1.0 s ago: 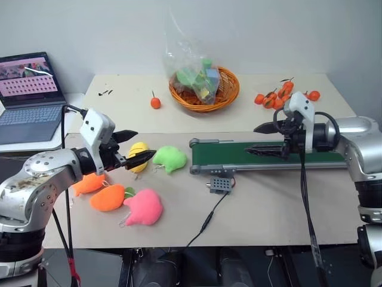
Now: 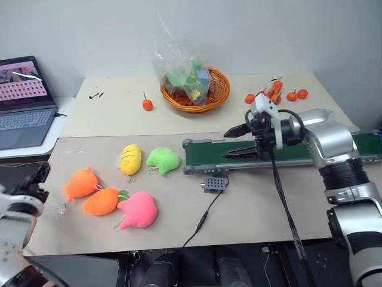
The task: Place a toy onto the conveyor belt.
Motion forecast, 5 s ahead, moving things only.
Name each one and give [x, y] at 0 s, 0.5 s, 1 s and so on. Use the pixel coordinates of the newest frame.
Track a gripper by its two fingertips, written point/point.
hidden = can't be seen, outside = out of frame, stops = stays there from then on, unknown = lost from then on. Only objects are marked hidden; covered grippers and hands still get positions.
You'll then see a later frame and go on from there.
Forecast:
orange plush animal toy: [81, 184] [83, 183] [83, 182] [72, 173] [65, 145] [112, 138] [165, 129] [200, 139] [201, 151] [222, 143] [247, 143]
left gripper: [47, 162]/[48, 188] [56, 183]/[57, 205] [73, 172]/[76, 195] [63, 172]/[66, 182] [65, 142]/[61, 146] [118, 136]/[118, 145] [169, 127]/[165, 137] [204, 139]/[199, 146] [206, 141]/[204, 160] [214, 117]/[213, 145] [190, 115]/[195, 140]
right gripper: [223, 136]/[221, 155] [223, 133]/[220, 153] [227, 129]/[223, 149] [230, 129]/[225, 150] [225, 130]/[220, 150] [228, 129]/[222, 149] [237, 133]/[230, 155] [248, 138]/[239, 158] [250, 135]/[241, 156] [250, 132]/[239, 153] [250, 124]/[241, 146]

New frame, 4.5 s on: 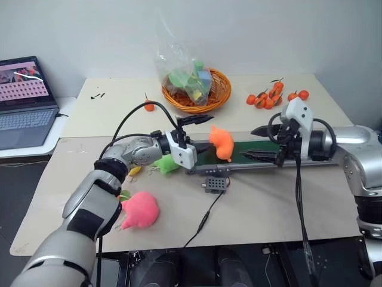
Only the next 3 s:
orange plush animal toy: [222, 143] [247, 143] [272, 142] [299, 141] [316, 139] hidden hidden
left gripper: [214, 117]/[213, 145] [190, 115]/[195, 140] [166, 113]/[178, 134] [155, 112]/[171, 128] [158, 105]/[175, 119] [162, 108]/[178, 122] [165, 112]/[180, 125]
right gripper: [250, 132]/[239, 153] [250, 124]/[241, 146] [250, 117]/[242, 140] [243, 114]/[237, 136] [239, 116]/[233, 138] stops

